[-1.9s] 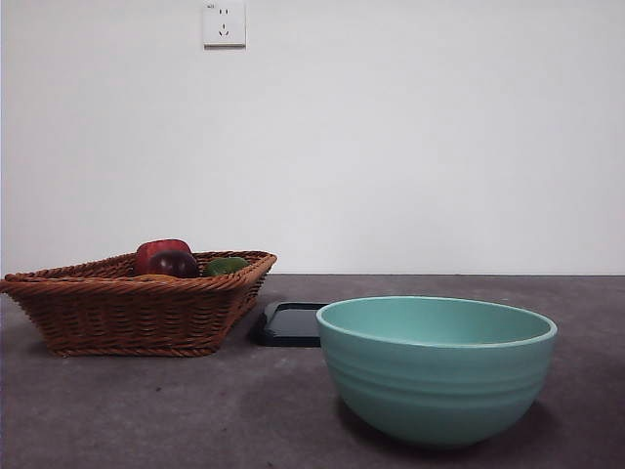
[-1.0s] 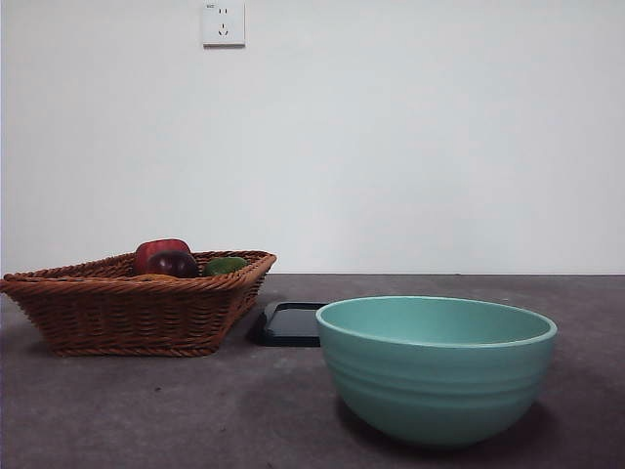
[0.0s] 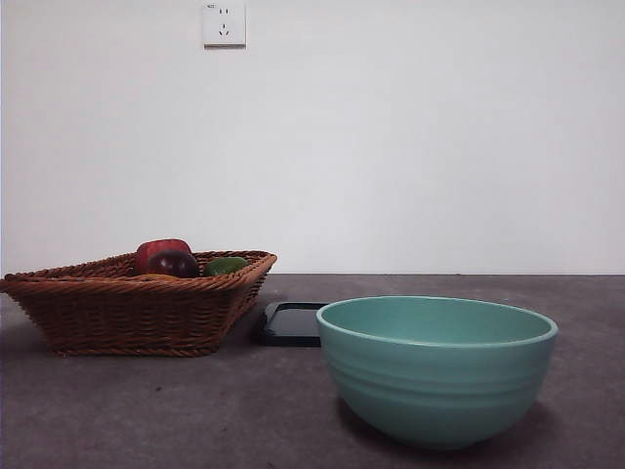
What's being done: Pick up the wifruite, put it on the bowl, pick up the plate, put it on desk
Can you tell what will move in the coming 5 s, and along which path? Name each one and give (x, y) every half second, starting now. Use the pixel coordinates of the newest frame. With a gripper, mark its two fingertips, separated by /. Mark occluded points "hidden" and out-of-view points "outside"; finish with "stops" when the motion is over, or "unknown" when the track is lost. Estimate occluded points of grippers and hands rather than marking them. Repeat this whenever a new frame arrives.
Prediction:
orange-brown fruit: (150, 301) (150, 301) (150, 301) (150, 301) (150, 301) (150, 301) (150, 301) (150, 301) (150, 301) (148, 301) (141, 256)
left gripper: outside outside outside outside outside outside (34, 88)/(126, 9) (55, 165)/(149, 114) (89, 262)/(179, 246) (102, 313)/(180, 308) (115, 273)/(178, 271)

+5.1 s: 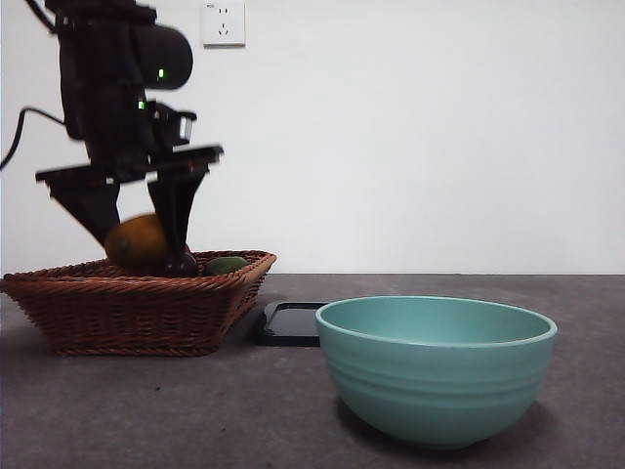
orange-brown fruit: (140, 244) (126, 121) (257, 68) (389, 129) (441, 290) (439, 345) (453, 376) stops
left gripper: (119, 260)/(179, 259) (107, 159)/(176, 138) (241, 123)/(318, 82) (358, 189)/(461, 148) (394, 326)/(511, 324) (383, 371)/(494, 372) (373, 352)/(543, 355) outside outside outside outside

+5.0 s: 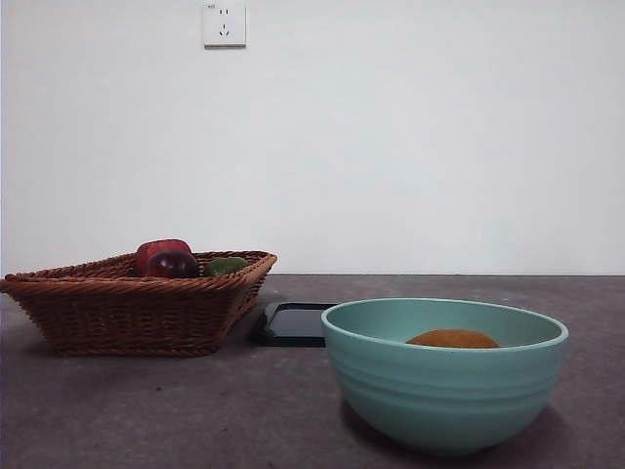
orange-brown fruit: (452, 376) (452, 376) (452, 376) (452, 376) (452, 376) (453, 376) (454, 371) (406, 268) (381, 279) hidden hidden
teal bowl: (444, 375) (444, 375) (444, 375) (444, 375) (444, 375) (448, 375) (461, 372) (412, 274) (381, 282) (372, 296) (374, 297)
right gripper: outside outside outside (500, 169)/(611, 211) (515, 309)/(623, 317) (516, 360)/(603, 348) (523, 361)/(541, 347) (474, 256)/(488, 250) (429, 273)/(438, 274) (416, 280)/(431, 285) (408, 130)/(478, 144)

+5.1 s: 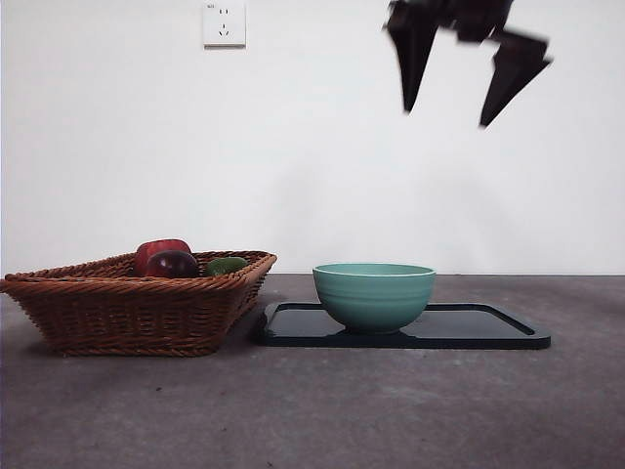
left gripper: outside outside outside outside outside (209, 18)/(329, 2) (308, 151)/(408, 126) (342, 255)/(420, 254) (344, 290)/(414, 289) (342, 296)/(404, 294) (343, 299)/(399, 298)

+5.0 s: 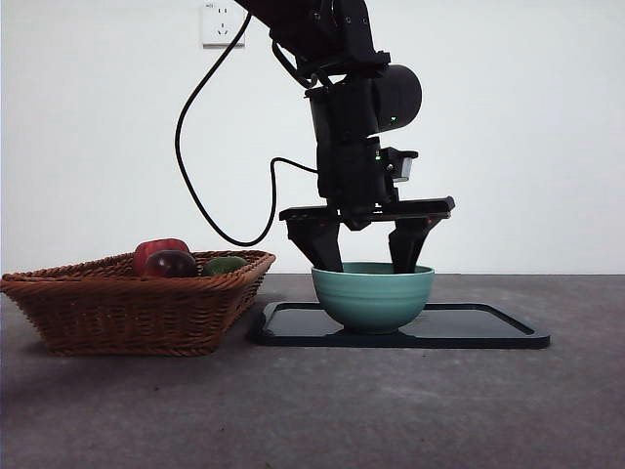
orange-brown fruit: hidden (372, 274) (363, 174) hidden (42, 75) (108, 183) hidden (166, 299) stops
left gripper: (343, 300)/(398, 299) (352, 275)/(401, 273) (338, 174)/(392, 170) outside (8, 78)/(81, 82) (86, 203)/(155, 207) (128, 293)/(189, 294) (118, 271)/(209, 272) (90, 7)/(200, 0) outside outside

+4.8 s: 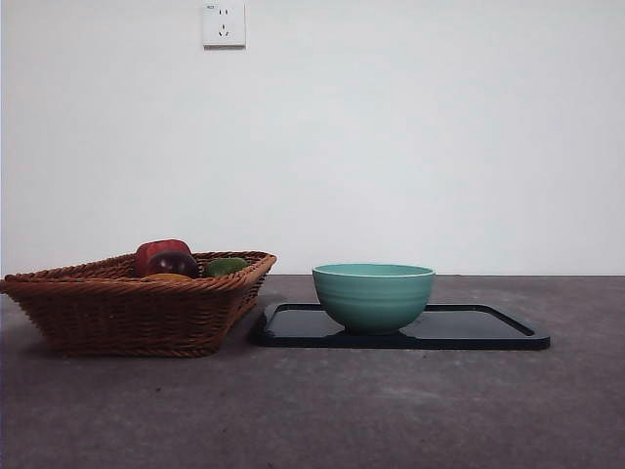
teal bowl: (374, 297) (374, 297) (374, 297) (374, 297) (364, 296) (392, 193) (395, 206) (407, 332) (416, 383) stops
right gripper: outside outside (422, 142)/(520, 197) (412, 236)/(467, 262) (413, 292)/(421, 295) (455, 175)/(466, 176) (473, 176)/(486, 171) (487, 313)/(502, 300) (458, 331)/(542, 334) outside outside

